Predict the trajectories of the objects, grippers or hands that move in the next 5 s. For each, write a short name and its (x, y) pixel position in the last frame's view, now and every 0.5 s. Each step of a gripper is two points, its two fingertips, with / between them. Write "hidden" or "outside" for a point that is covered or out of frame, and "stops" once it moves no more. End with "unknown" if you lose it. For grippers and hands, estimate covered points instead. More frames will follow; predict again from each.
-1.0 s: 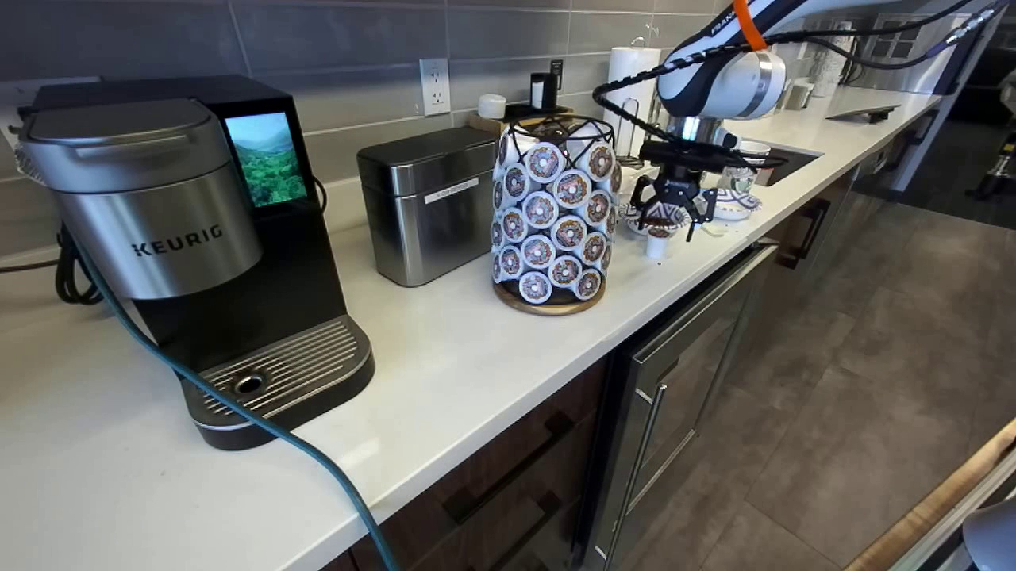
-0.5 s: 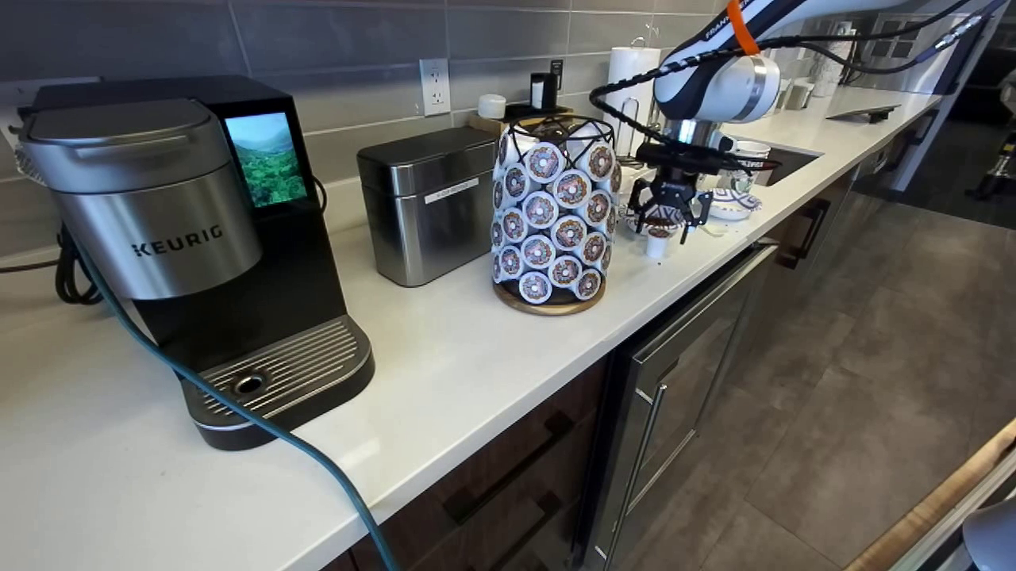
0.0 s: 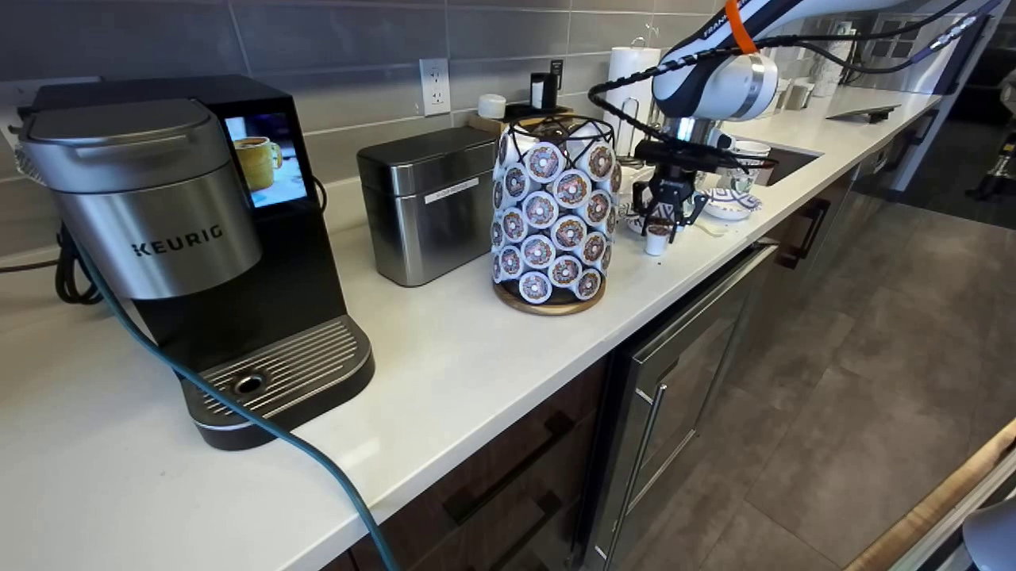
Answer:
white coffee pod: (657, 239) (658, 241) (661, 236) (670, 212) (679, 187) (666, 163) (637, 150) (626, 153) (619, 154) (614, 152) (611, 151)
gripper: (670, 241)/(646, 235) (677, 239)/(642, 231) (670, 238)/(646, 232) (666, 234)/(642, 227) (688, 200)/(662, 189) (686, 172)/(662, 157) (648, 161)/(628, 143) (636, 173)/(617, 156) (628, 172)/(609, 155) (624, 170)/(605, 156) (621, 166)/(601, 152)

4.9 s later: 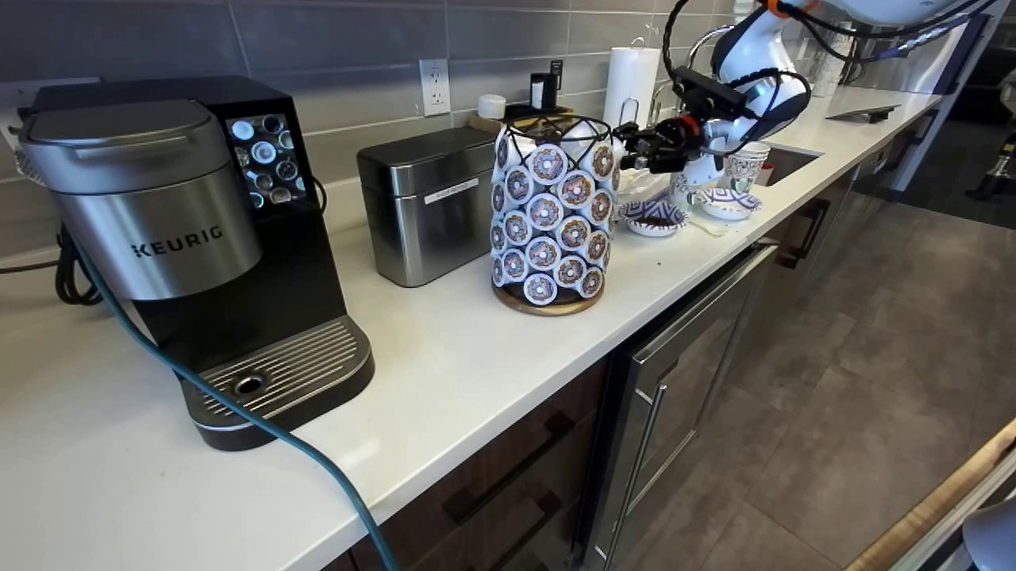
gripper: (621, 167)/(602, 153) (620, 165)/(600, 152) (619, 174)/(598, 162) (619, 173)/(598, 161) (616, 171)/(595, 160) (613, 170)/(592, 159) (625, 174)/(587, 155) (623, 176)/(587, 158) (642, 176)/(605, 158) (684, 164)/(637, 146) (706, 143)/(654, 123)

